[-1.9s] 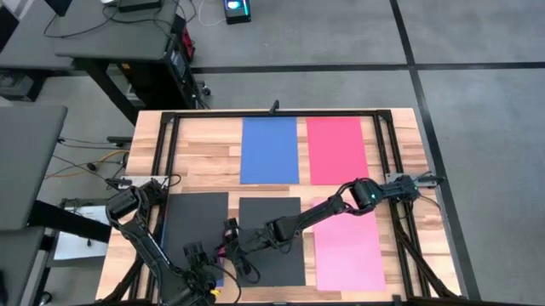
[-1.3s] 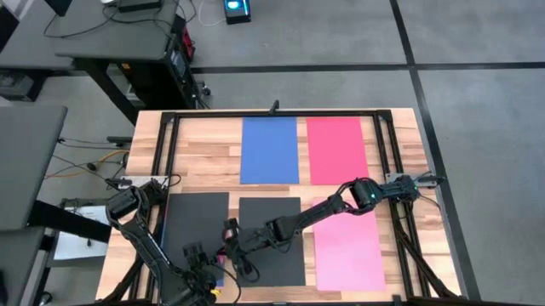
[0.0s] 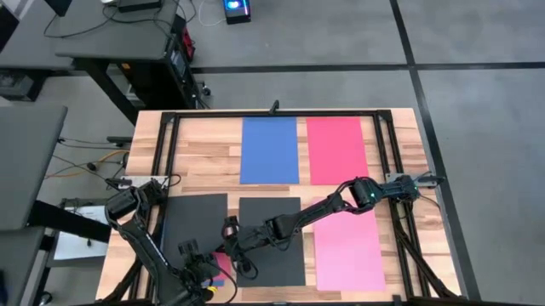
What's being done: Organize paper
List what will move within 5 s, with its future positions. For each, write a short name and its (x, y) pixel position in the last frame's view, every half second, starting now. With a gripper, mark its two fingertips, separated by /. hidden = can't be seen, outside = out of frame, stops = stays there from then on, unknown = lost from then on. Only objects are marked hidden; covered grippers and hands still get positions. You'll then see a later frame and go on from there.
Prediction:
black paper sheet: (193, 233) (196, 229) (195, 227) (202, 231) (203, 228) (204, 226) (204, 224) (204, 224) (205, 223) (213, 220) (218, 219)
robot's left gripper: (204, 260)/(204, 261) (202, 257)/(202, 258) (205, 256)/(205, 256) (211, 256)/(211, 256) (210, 255)/(210, 255) (188, 260)/(191, 267) (175, 255)/(182, 268) (174, 254)/(181, 267) (174, 248)/(176, 250) (179, 247)/(179, 247) (185, 243)/(185, 243)
robot's right gripper: (215, 251)/(215, 251) (220, 259)/(218, 251) (217, 257)/(214, 244) (216, 255)/(214, 243) (215, 247)/(215, 247) (215, 246)/(215, 246) (214, 244)/(214, 244) (214, 244)/(214, 244) (212, 244)/(212, 244) (207, 235)/(207, 235) (209, 221)/(209, 221)

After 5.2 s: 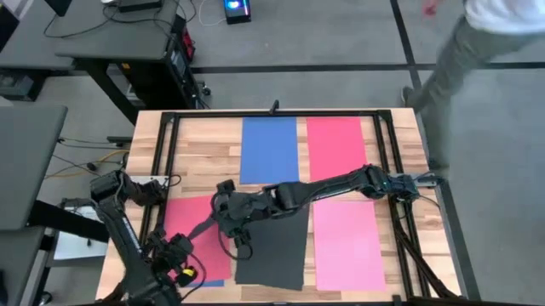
black paper sheet: (218, 219) (226, 225) (233, 231) (239, 235) (239, 232) (241, 230) (247, 229) (247, 232) (247, 235) (248, 232) (250, 228)
robot's left gripper: (182, 244)/(182, 244) (186, 248)/(186, 248) (206, 240)/(207, 241) (215, 228)/(220, 241) (226, 267)/(227, 280) (215, 242)/(219, 256) (220, 243)/(223, 256) (218, 272)/(215, 289) (222, 227)/(221, 242) (235, 234)/(233, 251) (244, 222)/(244, 241)
robot's right gripper: (211, 215)/(211, 215) (245, 216)/(245, 216) (260, 219)/(260, 219) (262, 216)/(262, 216) (262, 214)/(262, 214) (267, 216)/(267, 216) (267, 212)/(267, 212) (271, 219)/(271, 219) (270, 218)/(270, 218) (268, 213)/(268, 213) (268, 213)/(268, 213)

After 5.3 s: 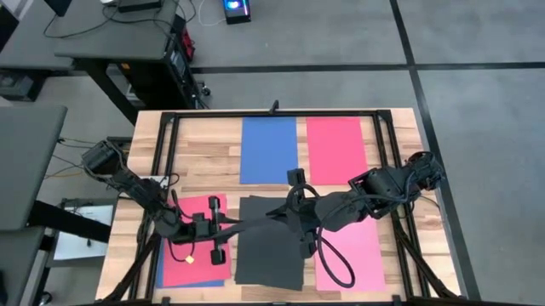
black paper sheet: (250, 225) (259, 224) (268, 229) (270, 233) (271, 234) (271, 235) (271, 234) (272, 232) (274, 233) (276, 234) (277, 242)
robot's left gripper: (245, 223)/(246, 228) (241, 231)/(241, 231) (241, 231)/(241, 231) (242, 235)/(242, 235) (243, 234)/(243, 234) (244, 233)/(244, 233) (244, 234)/(244, 234) (249, 235)/(249, 235) (258, 237)/(258, 237) (258, 239)/(258, 239) (256, 245)/(256, 245)
robot's right gripper: (268, 213)/(268, 213) (281, 220)/(279, 214) (298, 236)/(295, 216) (303, 244)/(303, 227) (320, 241)/(320, 226) (293, 250)/(292, 233) (283, 245)/(283, 236) (285, 240)/(285, 240) (295, 240)/(295, 240) (299, 249)/(299, 249) (289, 260)/(289, 260)

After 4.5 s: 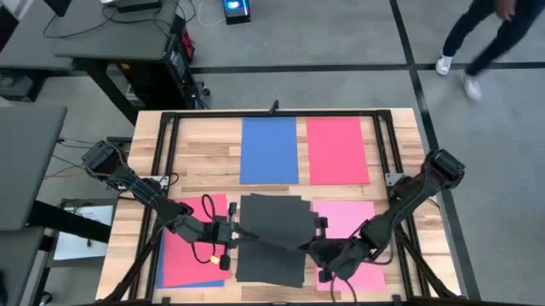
black paper sheet: (276, 234) (277, 242) (278, 245) (278, 247) (278, 247) (278, 247) (278, 247) (276, 246) (274, 244) (272, 241) (270, 241)
robot's left gripper: (258, 239)/(258, 239) (256, 245)/(256, 245) (256, 242)/(256, 242) (255, 241)/(255, 241) (253, 234)/(253, 234) (250, 230)/(250, 230) (238, 223)/(238, 223) (234, 219)/(234, 219) stops
robot's right gripper: (299, 249)/(299, 249) (289, 260)/(289, 260) (293, 265)/(293, 265) (297, 274)/(293, 264) (305, 285)/(300, 270) (316, 280)/(312, 265) (310, 241)/(310, 240) (307, 229)/(307, 229) (300, 228)/(300, 228) stops

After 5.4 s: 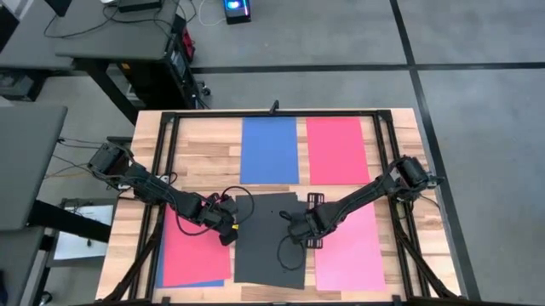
robot's left gripper: (232, 221)/(232, 221) (232, 221)/(232, 221) (231, 221)/(231, 221) (233, 219)/(233, 219) (237, 218)/(237, 218) (236, 219)/(236, 219) (236, 220)/(236, 220) (237, 211)/(237, 211) (249, 191)/(249, 191) stops
robot's right gripper: (310, 221)/(310, 221) (309, 222)/(309, 222) (306, 218)/(306, 218) (301, 214)/(301, 214) (299, 213)/(299, 213) (304, 216)/(304, 216) (311, 217)/(311, 217) (302, 240)/(302, 240) (296, 278)/(296, 278) (296, 283)/(296, 283) (294, 261)/(294, 261)

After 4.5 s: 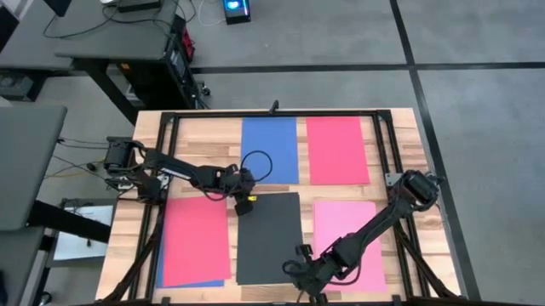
robot's left gripper: (249, 192)/(249, 192) (247, 194)/(247, 194) (243, 231)/(243, 231) (247, 273)/(247, 273) (246, 288)/(246, 288) (244, 292)/(244, 292) (244, 295)/(244, 295) (243, 295)/(243, 295) (243, 289)/(243, 289) (244, 282)/(244, 282) (245, 281)/(245, 281)
robot's right gripper: (296, 283)/(296, 283) (294, 261)/(294, 261) (277, 201)/(277, 201) (275, 198)/(275, 198) (274, 194)/(274, 194) (273, 194)/(273, 194) (272, 190)/(272, 190) (272, 191)/(272, 191) (271, 194)/(271, 194) stops

